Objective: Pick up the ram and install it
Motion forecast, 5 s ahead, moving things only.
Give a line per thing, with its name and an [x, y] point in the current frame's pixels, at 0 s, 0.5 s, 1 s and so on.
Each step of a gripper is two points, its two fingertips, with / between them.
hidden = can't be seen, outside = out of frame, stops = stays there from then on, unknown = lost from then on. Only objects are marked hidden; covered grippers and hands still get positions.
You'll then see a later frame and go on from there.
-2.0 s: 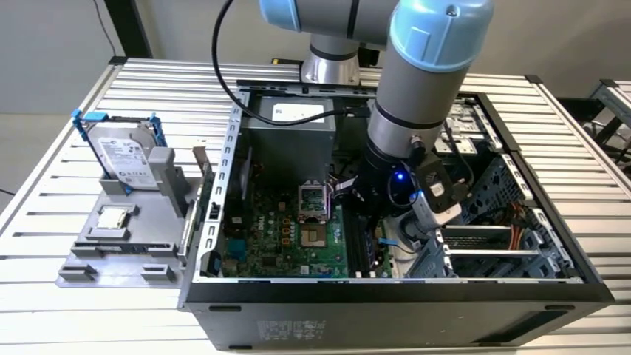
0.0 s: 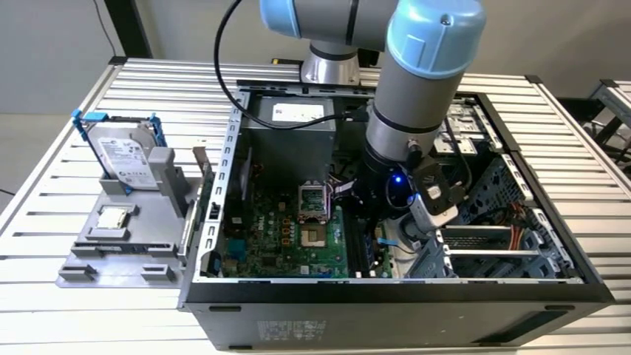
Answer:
gripper: [368, 229]/[368, 229] [397, 224]/[343, 223] [401, 216]/[345, 215] [405, 208]/[347, 207] [405, 208]/[347, 207] [374, 213]/[374, 213] [374, 213]/[374, 213] [374, 213]/[374, 213] [374, 213]/[374, 213] [372, 204]/[372, 204] [371, 201]/[371, 201]

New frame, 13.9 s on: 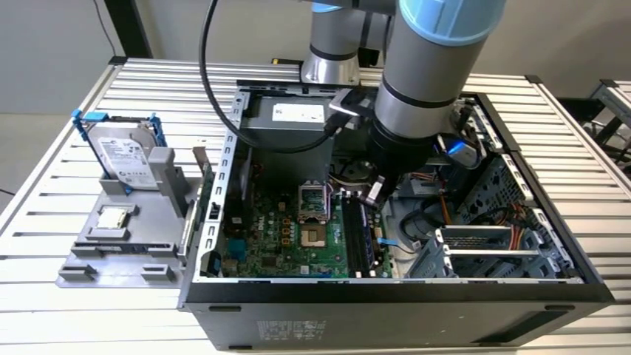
gripper: [376, 206]/[376, 206] [375, 208]/[375, 208] [371, 210]/[371, 210] [370, 211]/[370, 211] [370, 211]/[370, 211] [369, 211]/[369, 211] [369, 211]/[369, 211] [369, 212]/[369, 212] [370, 215]/[370, 215] stops

